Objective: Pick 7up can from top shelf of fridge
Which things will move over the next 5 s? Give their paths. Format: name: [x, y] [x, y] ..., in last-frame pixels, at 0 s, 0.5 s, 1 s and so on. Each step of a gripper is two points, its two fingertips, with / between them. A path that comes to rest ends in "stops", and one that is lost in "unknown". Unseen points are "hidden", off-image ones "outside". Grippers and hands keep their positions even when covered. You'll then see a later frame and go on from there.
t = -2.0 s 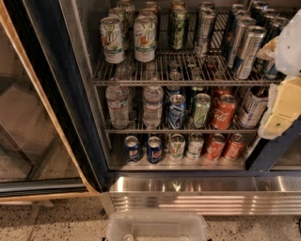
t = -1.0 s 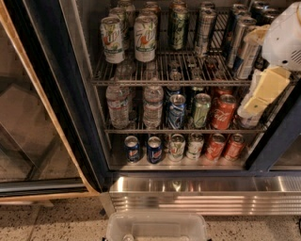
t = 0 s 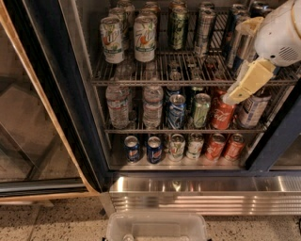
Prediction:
robot gripper with yellow fingers: [225, 101]/[237, 28] [208, 104]/[223, 30] [180, 110]/[197, 35] [170, 111]/[185, 35] [155, 112]/[171, 40] [137, 113]/[157, 47] [111, 97]/[141, 36] [110, 99]/[136, 37] [108, 102]/[137, 42] [99, 102]/[136, 38] [87, 101]/[131, 32]

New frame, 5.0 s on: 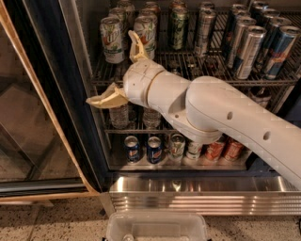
robot gripper with yellow fingers: [87, 101]/[131, 32] [86, 103]/[131, 37] [80, 112]/[129, 50] [73, 110]/[127, 51] [65, 108]/[125, 51] [59, 107]/[125, 52] [57, 108]/[129, 54] [61, 107]/[138, 54] [70, 101]/[152, 55] [78, 92]/[159, 56] [76, 82]/[156, 48]

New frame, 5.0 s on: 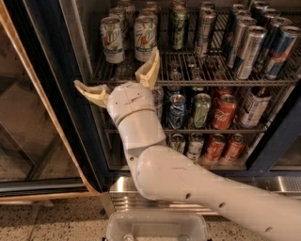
robot gripper with yellow fingers: [76, 82]/[156, 48] [75, 80]/[155, 48] [78, 71]/[156, 41] [87, 54]/[148, 34] [89, 48]/[149, 28] [82, 57]/[155, 34] [79, 60]/[158, 39] [77, 57]/[157, 42] [78, 56]/[156, 49] [80, 59]/[154, 55] [81, 58]/[150, 54]

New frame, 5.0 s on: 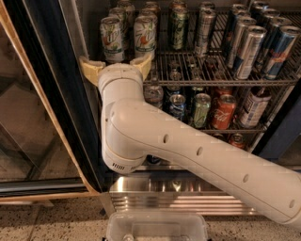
robot gripper with yellow fingers: [81, 58]/[150, 54] [87, 55]/[145, 53] [87, 53]/[145, 49] [87, 52]/[145, 47] [88, 52]/[142, 48] [90, 51]/[145, 47] [93, 51]/[145, 46] [94, 50]/[143, 46] [94, 48]/[141, 44] [92, 45]/[138, 40] [91, 42]/[135, 36]

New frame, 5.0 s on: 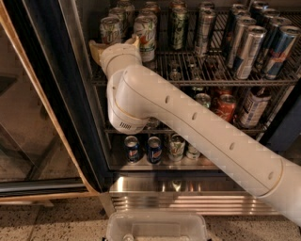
robot gripper with yellow fingers: [91, 42]/[135, 36] [88, 43]/[130, 36] [89, 41]/[131, 35] [92, 39]/[131, 34] [95, 38]/[129, 33] [97, 38]/[129, 34] [98, 39]/[127, 34] [99, 38]/[126, 35] [99, 38]/[126, 35] [96, 40]/[124, 36] [94, 41]/[122, 37]

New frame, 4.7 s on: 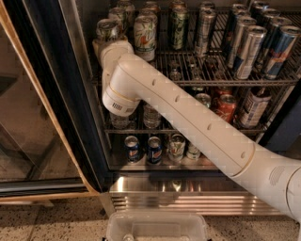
white 7up can: [110, 42] [107, 43] [105, 42] [106, 41] [111, 40] [115, 41] [117, 42] [116, 43] [115, 44] [115, 47] [116, 48]
robot gripper with yellow fingers: [95, 40]/[124, 36] [93, 41]/[122, 37] [90, 40]/[120, 36] [91, 39]/[122, 35] [95, 38]/[128, 34] [99, 38]/[132, 35] [99, 40]/[134, 36] [98, 41]/[134, 37] [95, 43]/[133, 38] [95, 44]/[134, 40] [95, 45]/[135, 42]

